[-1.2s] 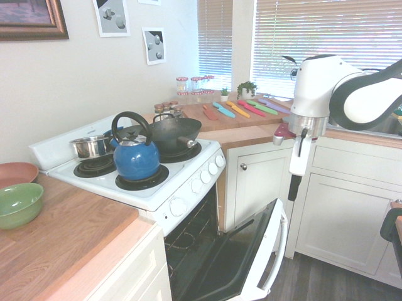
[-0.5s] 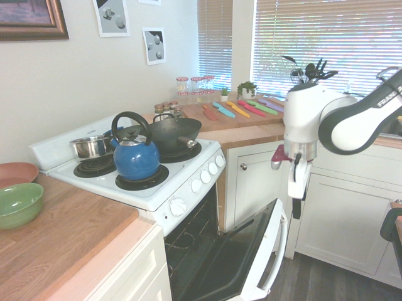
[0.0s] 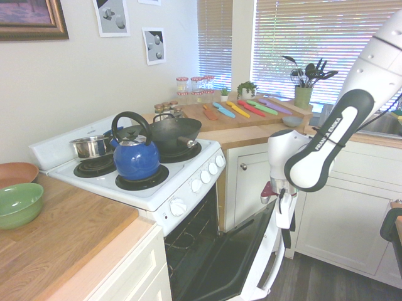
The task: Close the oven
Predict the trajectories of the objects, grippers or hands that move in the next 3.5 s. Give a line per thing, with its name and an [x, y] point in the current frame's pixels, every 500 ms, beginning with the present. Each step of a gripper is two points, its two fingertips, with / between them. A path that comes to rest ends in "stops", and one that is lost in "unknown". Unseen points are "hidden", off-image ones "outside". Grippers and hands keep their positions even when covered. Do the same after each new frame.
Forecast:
white oven door: [235, 259] [235, 259] [235, 260] [237, 263] [229, 259] [208, 257] [200, 255] [199, 254]
robot gripper: [288, 248]/[293, 231] [279, 258]/[283, 241] [280, 265]/[284, 248] [281, 269]/[285, 253] [265, 266]/[270, 250] [228, 250]/[236, 234] [216, 244]/[225, 229] [213, 242]/[222, 228]

